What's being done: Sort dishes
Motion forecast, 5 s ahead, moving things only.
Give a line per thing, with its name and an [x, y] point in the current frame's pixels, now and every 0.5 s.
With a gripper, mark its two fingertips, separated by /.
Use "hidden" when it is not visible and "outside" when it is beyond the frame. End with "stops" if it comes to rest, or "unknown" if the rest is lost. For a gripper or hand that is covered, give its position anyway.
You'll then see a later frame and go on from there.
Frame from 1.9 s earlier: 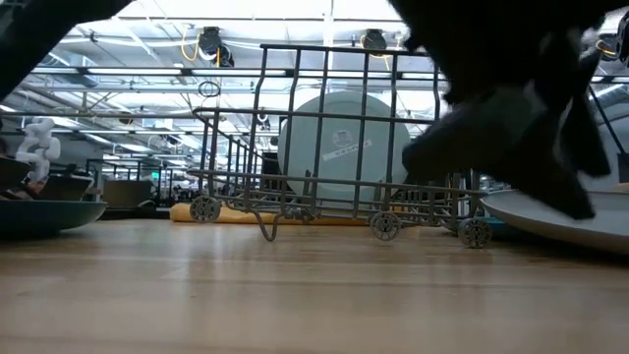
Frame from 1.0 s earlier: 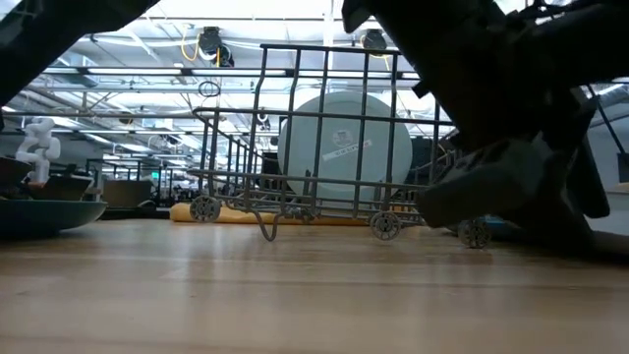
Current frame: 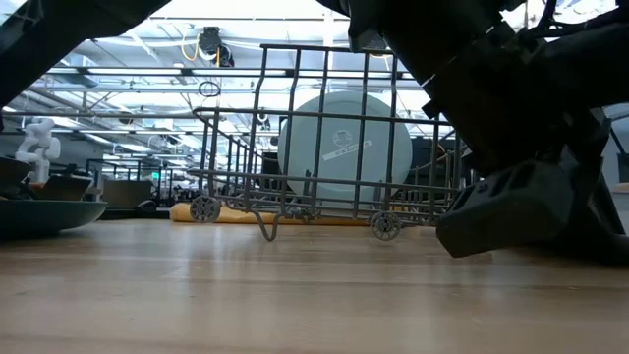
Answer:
grey plate: [623, 218] [611, 186] [587, 130] [543, 39] [491, 0] [413, 0] [370, 16] [356, 79] [350, 121] [350, 129] [350, 136]
robot's left gripper: [626, 243]/[624, 258] outside outside outside outside outside outside [315, 15]/[315, 15] [314, 56]/[314, 56] [313, 74]/[312, 72] [318, 88]/[316, 82]

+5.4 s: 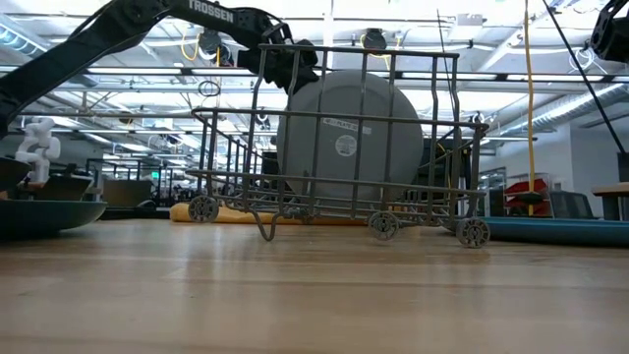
grey plate: [350, 142] [350, 140] [350, 141] [349, 146] [349, 151] stops
robot's left gripper: [318, 85]/[316, 79] [309, 65]/[307, 59] [326, 67]/[323, 62] [331, 93]/[332, 93] [417, 18]/[418, 17] [578, 9]/[612, 6] [619, 95]/outside outside outside outside outside
robot's right gripper: outside outside outside outside outside outside outside outside outside [517, 65]/[506, 77] [576, 214]/[562, 203]

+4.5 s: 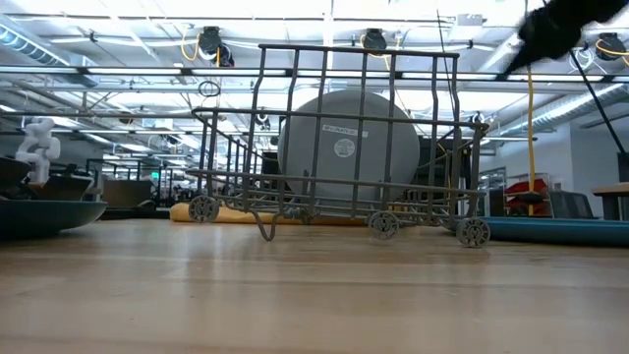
blue plate: [568, 230] [568, 230] [568, 230] [550, 229] [532, 134] [513, 39] [467, 25] [420, 11] [378, 7] [351, 26] [340, 66]
wire dish rack: [338, 152] [338, 152] [338, 152] [327, 152] [324, 152] stops
robot's left gripper: outside outside outside outside outside outside outside outside outside [301, 10]/[300, 10] [296, 32]/[296, 32]
robot's right gripper: [517, 65]/[506, 77] [576, 214]/[562, 203] [582, 260]/[571, 249] [590, 248]/[589, 247] [563, 73]/[563, 73] outside outside outside outside outside outside

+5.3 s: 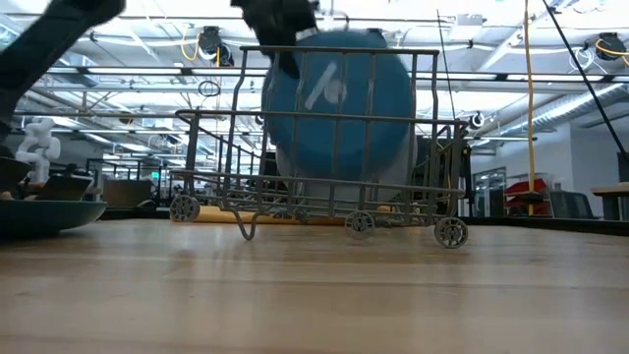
blue plate: [338, 103] [341, 137] [344, 143] [348, 142] [348, 142] [348, 148] stops
robot's left gripper: [297, 75]/[296, 74] [303, 111]/[303, 110] [310, 117]/[306, 110] [300, 97]/[297, 90] [314, 42]/[313, 32] [311, 97]/[311, 98] [288, 14]/[287, 7] outside outside outside outside

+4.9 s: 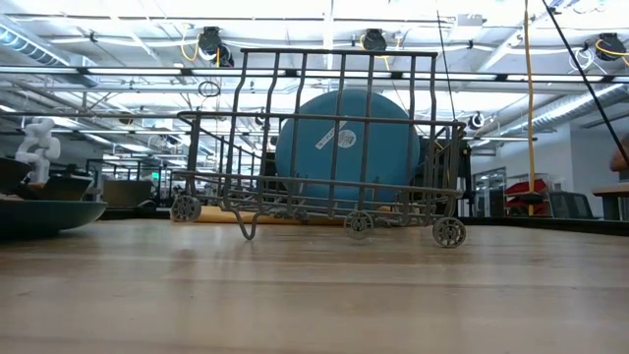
black plate: [0, 175] [0, 175] [62, 113] [125, 50] [175, 0] hidden [330, 60] [329, 67] [325, 59] [329, 46] [335, 46]
robot's left gripper: outside outside outside outside outside outside outside [292, 31]/[292, 31] [270, 15]/[270, 15] [268, 5]/[268, 5] [268, 3]/[268, 3]

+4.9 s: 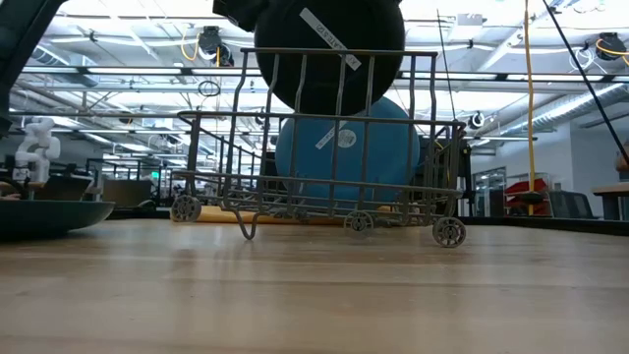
black plate: [330, 44] [355, 53] [351, 91] [348, 125] [345, 144] [343, 149] [342, 154] [343, 157] [343, 161] stops
robot's left gripper: [268, 3]/[268, 3] outside outside outside outside outside outside outside outside outside [206, 16]/[207, 4]
robot's right gripper: outside/[363, 2] outside/[395, 0] [380, 17]/[380, 18] [369, 74]/[369, 75] [366, 95]/[365, 98] [361, 85]/[356, 100] [352, 91]/[349, 102] [341, 77]/[336, 79] [355, 118]/[352, 114] [328, 58]/[323, 59] outside

